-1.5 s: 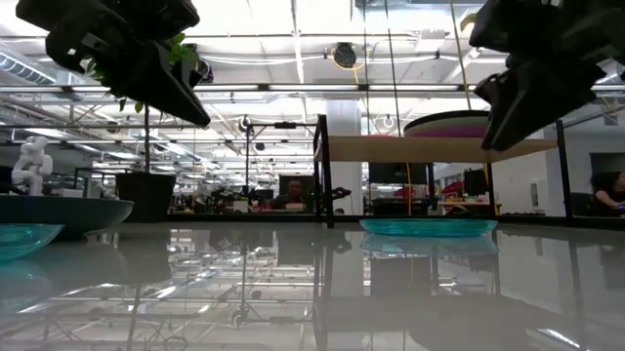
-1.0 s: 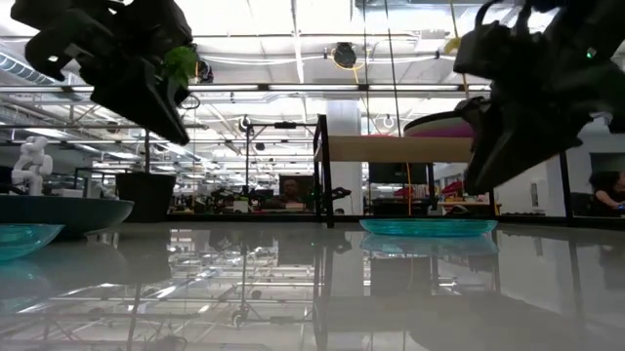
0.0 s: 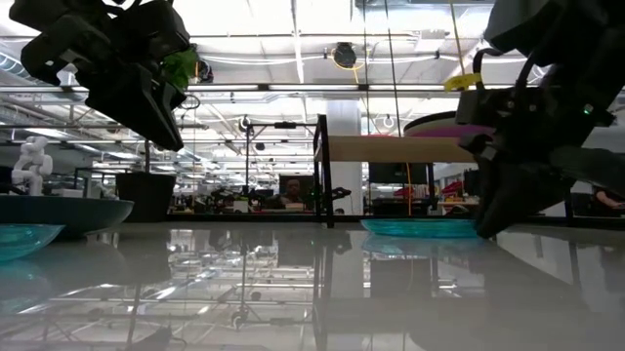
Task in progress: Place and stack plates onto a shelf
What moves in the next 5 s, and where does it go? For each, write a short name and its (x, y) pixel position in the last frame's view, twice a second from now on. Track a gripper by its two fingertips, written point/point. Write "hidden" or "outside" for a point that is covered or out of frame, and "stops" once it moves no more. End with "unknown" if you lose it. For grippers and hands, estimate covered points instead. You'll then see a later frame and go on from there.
translucent teal plate: (430, 228) (421, 175) (412, 122) (399, 72) (372, 30) (369, 32) (367, 59) (368, 98) (365, 116) hidden hidden
robot's left gripper: (179, 148)/(173, 146) (181, 147)/(174, 145) (182, 146)/(175, 144) (182, 146)/(175, 144) (181, 145)/(174, 143) (176, 141)/(168, 139) (177, 141)/(169, 139) (184, 134)/(177, 131) stops
robot's right gripper: (485, 227)/(480, 224) (476, 218)/(476, 218) (452, 126)/(452, 126) (421, 36)/(421, 36) (387, 2)/(387, 2) (382, 11)/(382, 11) (373, 41)/(373, 41) (373, 77)/(373, 77) (371, 103)/(371, 103) (371, 115)/(371, 115) (369, 113)/(368, 110)

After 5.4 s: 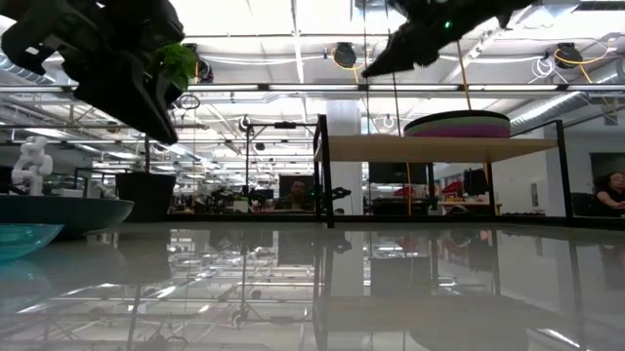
dark blue-green plate: (47, 215) (47, 215) (47, 215) (47, 215) (47, 215) (47, 215) (47, 215) (47, 215) (47, 215) (54, 211) (92, 189)
robot's left gripper: (174, 142)/(166, 139) (114, 167)/(103, 165) (68, 190)/(57, 192) outside outside outside outside outside outside outside outside
robot's right gripper: (367, 75)/(367, 74) (386, 45)/(381, 49) (392, 42)/(386, 46) (392, 43)/(387, 47) (390, 40)/(385, 44) (390, 40)/(385, 44) (390, 40)/(385, 44) (390, 40)/(385, 44) (390, 40)/(385, 44) (390, 39)/(384, 44) (382, 33)/(376, 37)

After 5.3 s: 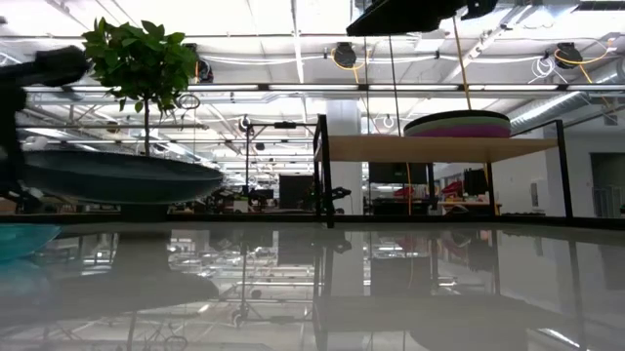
dark blue-green plate: (115, 176) (165, 161) (215, 145) (235, 143) (249, 145) (260, 138) (279, 126) (328, 79) (361, 71) (388, 77) (415, 82)
robot's left gripper: (23, 186)/(21, 187) (105, 174)/(103, 175) (130, 158)/(127, 160) (145, 154)/(143, 155) (150, 153)/(145, 156) (182, 133)/(168, 140) (251, 48)/(211, 44) outside (209, 46)/(197, 27) (206, 49)/(196, 26) (209, 82)/(199, 68)
robot's right gripper: (359, 26)/(352, 29) (330, 79)/(324, 79) (336, 86)/(327, 83) (345, 132)/(330, 123) (339, 147)/(333, 143) (343, 148)/(342, 148) (341, 138)/(341, 138) (390, 87)/(390, 87) (406, 13)/(406, 13) (414, 46)/(414, 46) (426, 81)/(426, 81)

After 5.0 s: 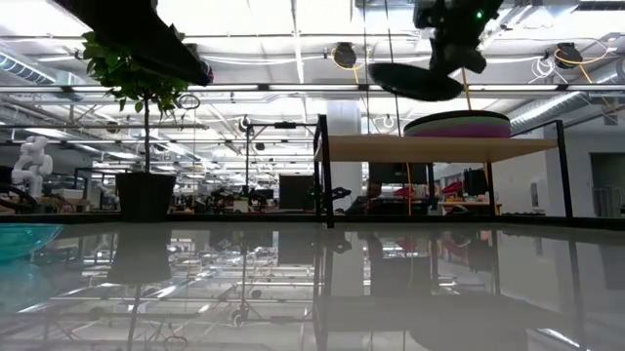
dark blue-green plate: (415, 82) (441, 107) (452, 118) (454, 120) (457, 118) stops
robot's left gripper: (209, 82)/(199, 68) (212, 80)/(205, 63) (215, 79)/(209, 62) (215, 79)/(209, 62) (200, 91)/(190, 74) (200, 91)/(189, 74) (191, 103)/(180, 88) (165, 102)/(135, 78) (23, 137)/outside outside outside
robot's right gripper: (426, 81)/(426, 81) (447, 105)/(447, 105) (457, 117)/(457, 116) (458, 118)/(458, 116) (459, 116)/(458, 111) (463, 106)/(461, 100) (461, 91)/(458, 84) (452, 66)/(451, 65) (434, 39)/(429, 44) (437, 34)/(430, 40) (433, 27)/(426, 32)

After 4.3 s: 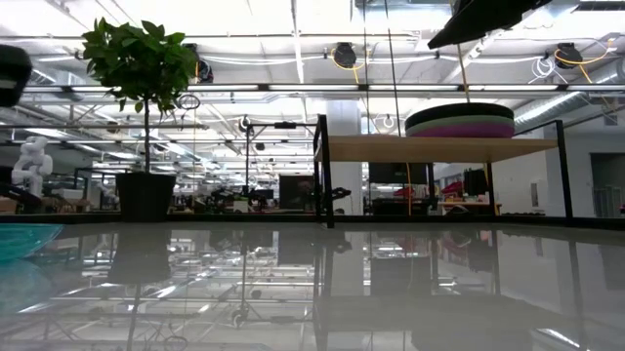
translucent teal plate: (15, 241) (12, 241) (10, 241) (49, 201) (122, 137) (248, 41) (298, 24) (338, 47) (352, 75) (354, 91) (358, 109)
robot's left gripper: outside outside outside outside (1, 158)/outside (211, 47)/(211, 48) (279, 27)/(279, 27) (330, 50)/(330, 50) (351, 77)/(351, 78) (355, 86)/(355, 86) (361, 102)/(361, 102)
robot's right gripper: (437, 36)/(430, 42) (434, 29)/(427, 35) (433, 27)/(426, 33) (433, 27)/(426, 33) (433, 27)/(426, 33) (429, 22)/(425, 28) (432, 28)/(428, 35) (433, 31)/(429, 36) (448, 31)/(440, 40) (451, 33)/(443, 41) (453, 36)/(444, 43)

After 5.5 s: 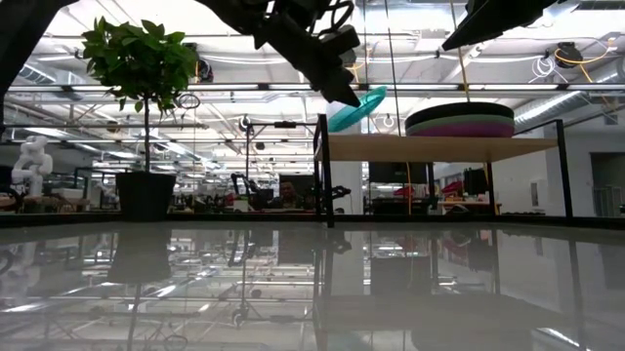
translucent teal plate: (356, 109) (358, 117) (358, 118) (365, 128) (366, 137) stops
robot's left gripper: (359, 103)/(359, 104) (360, 104)/(360, 105) (359, 106)/(359, 107) (356, 100)/(361, 103) (336, 47)/(340, 48) (268, 27)/(269, 22) (212, 14)/(211, 12) (159, 27)/(159, 26) (156, 68)/(156, 68) (156, 90)/(156, 90) (154, 99)/(154, 99)
robot's right gripper: (453, 37)/(444, 44) (453, 37)/(444, 44) (453, 37)/(444, 44) (453, 37)/(444, 44) (453, 37)/(444, 44) (439, 28)/(434, 34) (434, 26)/(433, 26) (443, 42)/(443, 42) (456, 49)/(456, 49) (468, 55)/(468, 55) (482, 77)/(482, 77)

